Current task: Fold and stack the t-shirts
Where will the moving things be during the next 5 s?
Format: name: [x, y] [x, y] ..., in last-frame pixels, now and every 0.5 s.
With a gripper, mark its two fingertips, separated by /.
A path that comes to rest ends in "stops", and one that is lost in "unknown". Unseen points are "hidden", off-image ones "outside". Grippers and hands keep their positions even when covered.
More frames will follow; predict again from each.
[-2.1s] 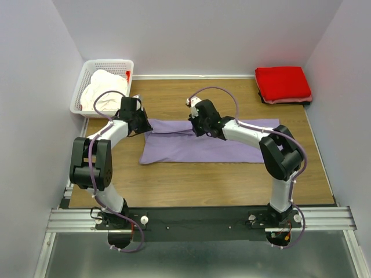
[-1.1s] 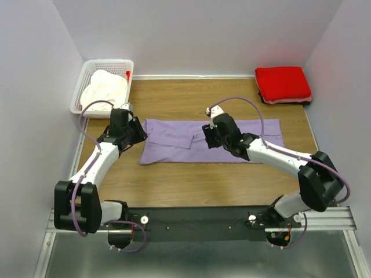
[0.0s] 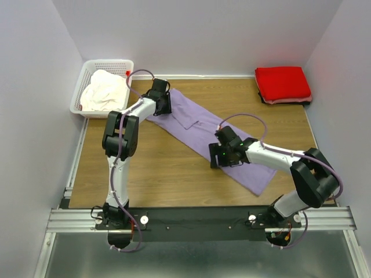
purple t-shirt: [213, 141] [213, 147] [213, 147] [216, 143] [219, 138] [222, 134] [221, 134] [203, 135] stops
robot's left gripper: [164, 112]/[170, 112] [145, 90]/[158, 90] [120, 116]/[141, 113] [116, 126]/[136, 121] [127, 126]/[146, 124] [132, 122]/[151, 122] [139, 125]/[157, 126] [144, 129]/[161, 131] [161, 144]/[177, 146] [167, 165]/[184, 165] [168, 172]/[185, 172]
robot's right gripper: [211, 167]/[225, 165] [191, 154]/[203, 149] [178, 124]/[185, 122] [179, 116]/[185, 116] [203, 96]/[211, 98] [209, 121]/[217, 121] [208, 172]/[215, 171] [178, 169]/[184, 168] [210, 172]/[220, 171] [228, 190]/[237, 191] [225, 188]/[235, 189]

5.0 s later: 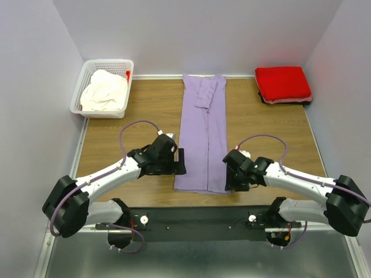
purple t-shirt: [203, 135] [203, 135] [203, 135] [203, 135] [203, 135] [202, 140] [203, 132] [203, 123] [204, 116] stops
robot's left gripper: [168, 172]/[185, 172] [170, 175]/[185, 176] [171, 178]/[184, 179] [171, 183]/[180, 184] [176, 186]/[178, 186] [177, 195]/[177, 195] [182, 153]/[182, 153] [183, 129]/[183, 129] [181, 120]/[181, 120] [179, 121]/[179, 121] [173, 122]/[181, 121]
robot's right gripper: [226, 188]/[235, 189] [225, 189]/[234, 189] [227, 189]/[227, 189] [226, 189]/[226, 189] [226, 188]/[226, 188] [225, 195]/[225, 195] [232, 151]/[232, 151] [228, 127]/[228, 127] [231, 120]/[231, 120] [228, 120]/[228, 120] [223, 120]/[233, 120]

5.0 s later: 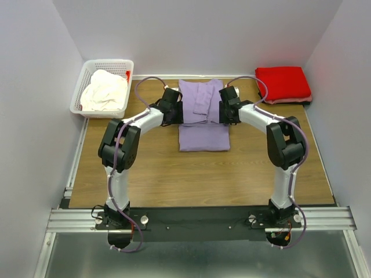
purple t-shirt: [203, 116] [203, 116] [203, 116] [198, 119] [194, 125] stops
robot's left gripper: [174, 121]/[182, 121] [189, 128]/[192, 128] [194, 142]/[196, 142] [193, 146]/[195, 146] [184, 153]/[188, 154] [180, 151]/[183, 151] [175, 160]/[178, 160] [156, 144]/[172, 141] [137, 135]/[155, 133] [128, 141]/[144, 133] [129, 141]/[145, 133]
robot's right gripper: [223, 121]/[233, 121] [214, 118]/[215, 118] [206, 128]/[207, 128] [200, 113]/[201, 113] [208, 113]/[213, 113] [207, 138]/[213, 139] [214, 152]/[218, 154] [223, 135]/[235, 138] [237, 134]/[253, 138] [239, 131]/[255, 134] [237, 132]/[253, 136]

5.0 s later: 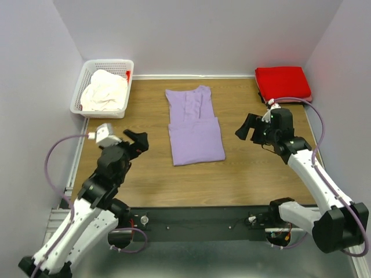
purple t-shirt: [194, 126] [194, 126] [194, 126] [194, 126] [194, 126] [194, 126] [194, 126] [194, 126] [194, 126] [195, 143] [196, 159]
robot's left gripper: [129, 141]/[145, 133] [154, 146]/[170, 143] [160, 157]/[176, 154] [163, 162]/[179, 159] [165, 164]/[182, 162] [166, 166]/[183, 165] [168, 164]/[183, 164] [168, 164]/[180, 163] [177, 162]/[177, 162] [179, 172]/[179, 172] [179, 197]/[179, 197]
robot's right gripper: [237, 132]/[253, 136] [222, 147]/[237, 150] [220, 156]/[230, 158] [219, 155]/[226, 156] [219, 155]/[226, 156] [222, 156]/[222, 156] [221, 157]/[221, 157] [221, 157]/[221, 157] [221, 157]/[221, 157] [223, 164]/[223, 164] [235, 188]/[235, 188]

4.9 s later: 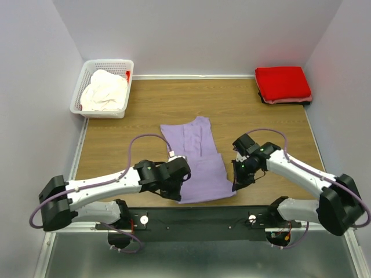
purple t-shirt: [197, 162] [193, 151] [193, 148] [193, 145] [192, 142] [191, 140] [190, 139] [190, 139] [190, 137] stops
robot's left gripper: [179, 199]/[179, 199] [172, 176]/[172, 176] [171, 158]/[171, 158] [168, 149]/[168, 149] [165, 138]/[165, 138] [165, 134]/[165, 134] [154, 130]/[167, 127] [165, 132]/[172, 131] [161, 123]/[167, 121] [158, 114]/[168, 111] [178, 150]/[185, 149]
robot's right gripper: [234, 189]/[234, 189] [225, 158]/[225, 158] [223, 138]/[223, 138] [218, 129]/[218, 129] [211, 118]/[211, 118] [207, 117]/[207, 117] [203, 113]/[213, 113] [195, 114]/[202, 115] [192, 113]/[197, 116] [202, 110]/[205, 113] [206, 133]/[208, 136]

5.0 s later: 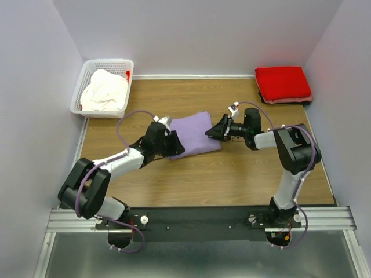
robot's left gripper: [178, 150]/[185, 150] [170, 154]/[176, 152] [153, 128]/[165, 125] [151, 133]/[163, 130] [155, 136]/[168, 135] [184, 140]/[196, 143] [211, 147]/[221, 155] [212, 149]/[219, 155] [212, 152]/[212, 152] stops
robot's right gripper: [206, 133]/[208, 136] [212, 136]/[214, 139] [183, 141]/[186, 143] [182, 145]/[185, 148] [196, 139]/[200, 143] [220, 110]/[228, 113] [247, 130]/[265, 137] [249, 138]/[267, 146] [241, 140]/[259, 147] [219, 138]/[230, 147] [202, 142]/[207, 148]

